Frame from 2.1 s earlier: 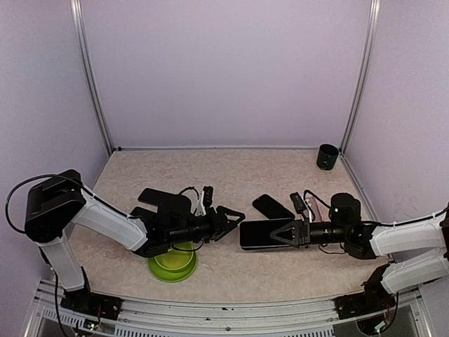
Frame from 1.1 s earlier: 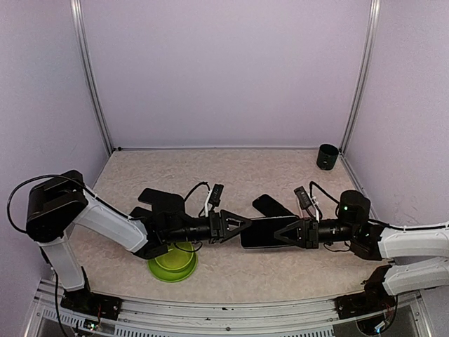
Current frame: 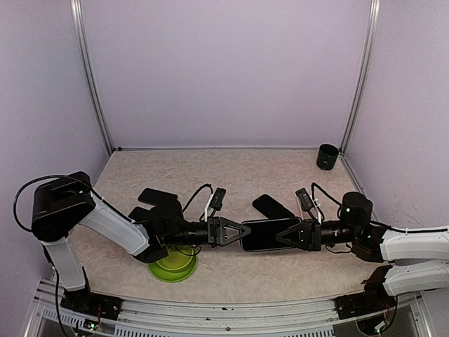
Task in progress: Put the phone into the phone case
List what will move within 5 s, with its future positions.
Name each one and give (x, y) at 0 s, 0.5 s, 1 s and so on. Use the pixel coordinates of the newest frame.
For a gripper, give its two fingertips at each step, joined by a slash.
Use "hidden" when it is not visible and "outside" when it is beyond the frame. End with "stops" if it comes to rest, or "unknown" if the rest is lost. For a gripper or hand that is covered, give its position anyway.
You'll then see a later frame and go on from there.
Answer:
black phone in clear case: (271, 234) (271, 234) (278, 226) (276, 225) (277, 225) (276, 224) (276, 230) (274, 235) stops
robot's left gripper: (249, 232)/(250, 231) (247, 232)/(249, 231) (249, 231)/(253, 229) (252, 232)/(254, 231) (252, 231)/(254, 231) (249, 228)/(253, 228) (237, 223)/(243, 222) (242, 227)/(245, 228) (245, 230)/(245, 230) (243, 230)/(244, 231) (233, 223)/(238, 222)
robot's right gripper: (277, 236)/(277, 235) (276, 237)/(276, 236) (282, 227)/(283, 226) (281, 227)/(281, 226) (281, 228)/(281, 227) (281, 226)/(281, 225) (281, 232)/(281, 231) (279, 237)/(279, 236) stops

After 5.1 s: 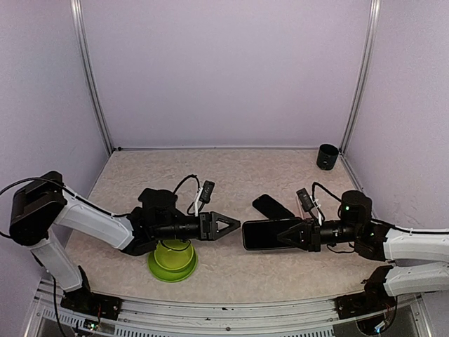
black phone in clear case: (274, 234) (273, 232) (274, 230) (274, 227) (274, 223) (275, 221) (276, 220) (276, 219) (273, 222) (270, 223) (268, 224)
robot's left gripper: (234, 225)/(240, 224) (242, 232)/(248, 233) (245, 231)/(245, 231) (241, 230)/(242, 230) (241, 233)/(246, 233) (245, 232)/(248, 232) (245, 229)/(246, 229) (238, 229)/(242, 228) (245, 225)/(250, 225) (253, 232)/(253, 233) (249, 232)/(250, 232)
robot's right gripper: (278, 236)/(278, 235) (277, 234)/(278, 233) (278, 233)/(278, 232) (278, 231)/(278, 231) (278, 224)/(279, 224) (278, 223)/(278, 223) (279, 221)/(279, 220) (281, 220)/(281, 220) (277, 224)/(277, 224) (278, 225)/(278, 225) (279, 228)/(280, 224)

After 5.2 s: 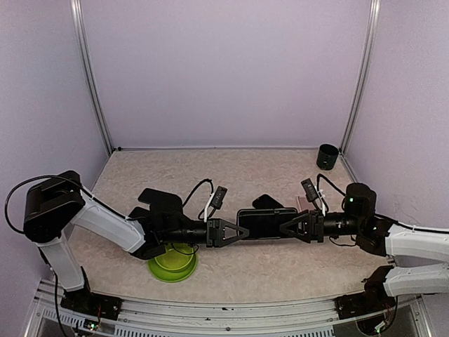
black phone in clear case: (267, 224) (265, 225) (263, 226) (260, 228) (257, 231) (254, 234) (253, 235) (249, 230) (242, 220) (227, 196) (195, 179)
robot's left gripper: (247, 232)/(247, 232) (244, 230)/(246, 230) (219, 204)/(234, 213) (226, 206)/(245, 234) (244, 217)/(257, 251) (248, 219)/(259, 253) (250, 224)/(258, 252) (248, 224)/(256, 251) (235, 214)/(246, 238) (217, 184)/(233, 202) (175, 158)/(193, 167)
robot's right gripper: (280, 228)/(281, 224) (281, 223)/(281, 222) (276, 226)/(276, 226) (273, 226)/(273, 226) (271, 231)/(271, 231) (267, 235)/(268, 236) (266, 234)/(266, 234) (264, 233)/(265, 234) (268, 220)/(272, 221) (273, 222)/(279, 223) (276, 227)/(282, 228)

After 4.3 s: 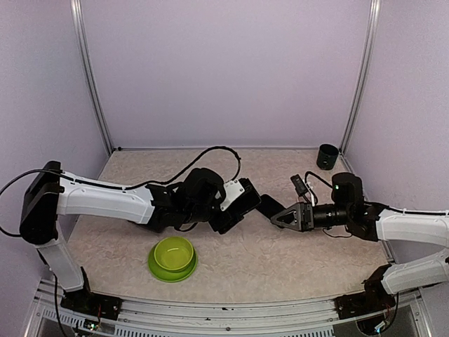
black phone in clear case: (237, 201) (205, 184) (173, 167) (144, 153) (135, 159) (132, 165) (132, 168) stops
robot's left gripper: (226, 196)/(241, 218) (187, 166)/(206, 177) (155, 148)/(174, 152) (136, 153)/(154, 155) (127, 161)/(144, 162) (125, 169)/(141, 170) (123, 170)/(141, 170) (121, 168)/(140, 168) (122, 171)/(143, 171) (120, 173)/(142, 174) (115, 174)/(137, 176)
robot's right gripper: (272, 219)/(277, 221) (275, 225)/(281, 226) (277, 227)/(283, 228) (279, 229)/(284, 229) (279, 235)/(284, 234) (276, 236)/(281, 236) stops

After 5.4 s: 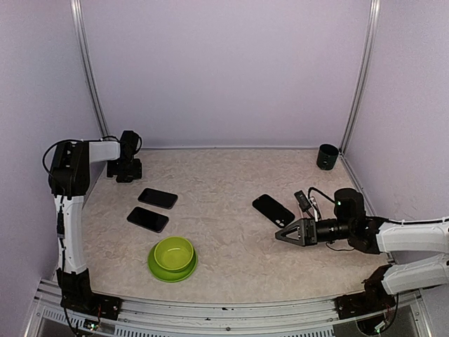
bare black phone: (158, 198) (158, 198) (158, 198) (158, 198) (158, 198) (158, 198) (165, 199) (183, 200) (204, 204) (208, 204) (209, 204)
robot's left gripper: (112, 175)/(134, 176) (119, 171)/(142, 171) (154, 161)/(181, 161) (139, 184)/(165, 178) (127, 190)/(149, 179) (136, 194)/(157, 184) (146, 194)/(167, 184) (165, 193)/(187, 187) (187, 194)/(210, 191) (191, 196)/(214, 193) (179, 200)/(203, 197)
robot's right gripper: (277, 235)/(282, 235) (277, 228)/(287, 229) (272, 215)/(289, 214) (266, 222)/(284, 221) (262, 225)/(281, 222) (263, 227)/(282, 224) (262, 226)/(281, 223) (255, 229)/(273, 220) (233, 232)/(251, 215) (219, 224)/(234, 205) (216, 219)/(230, 200)

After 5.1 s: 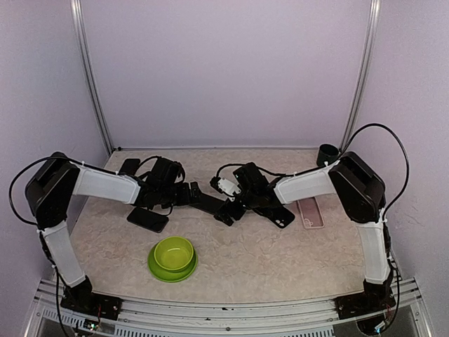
bare black phone: (209, 204) (208, 204) (207, 204) (208, 204) (211, 203) (215, 202) (216, 200) (215, 199) (217, 199) (219, 198) (220, 197)
robot's left gripper: (177, 199)/(201, 195) (171, 191)/(196, 185) (165, 190)/(189, 183) (164, 193)/(188, 186) (166, 195)/(190, 188) (175, 195)/(198, 189) (185, 191)/(202, 182) (201, 193)/(212, 184) (207, 195)/(215, 187) (210, 194)/(212, 192) (211, 194)/(212, 193)
robot's right gripper: (216, 217)/(231, 199) (214, 216)/(227, 200) (213, 215)/(223, 202) (215, 217)/(225, 204) (219, 213)/(230, 200) (220, 212)/(231, 196) (224, 214)/(235, 196) stops

